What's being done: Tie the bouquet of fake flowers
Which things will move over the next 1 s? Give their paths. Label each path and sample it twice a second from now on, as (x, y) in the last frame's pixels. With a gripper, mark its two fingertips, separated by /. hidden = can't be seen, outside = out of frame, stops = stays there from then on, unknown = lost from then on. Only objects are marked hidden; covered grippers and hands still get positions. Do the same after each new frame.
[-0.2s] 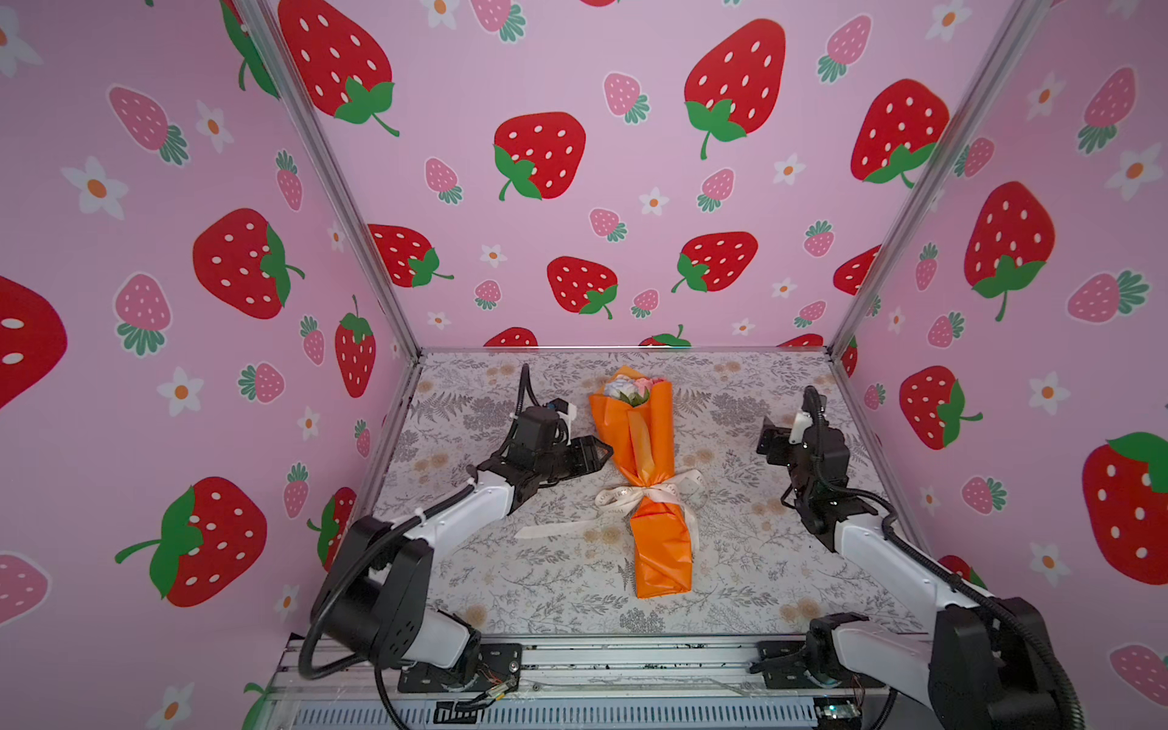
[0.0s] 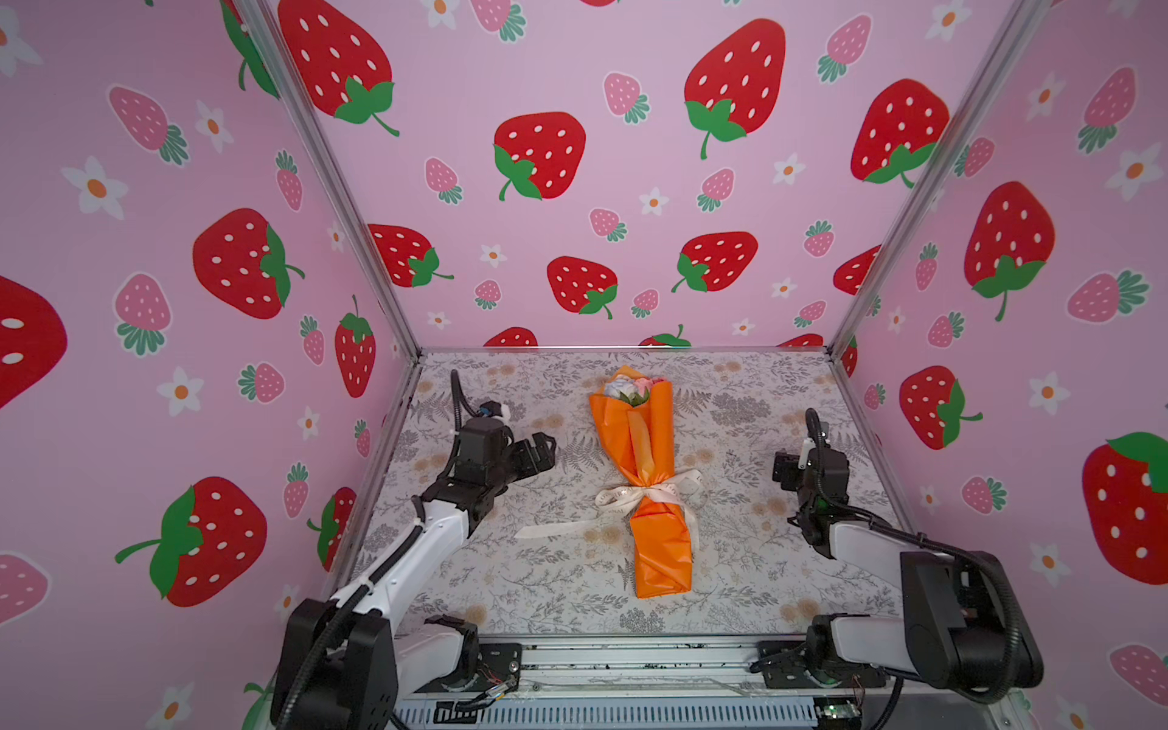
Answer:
robot's left gripper: (513, 453)/(550, 442) (461, 468)/(503, 462) (466, 455)/(507, 452)

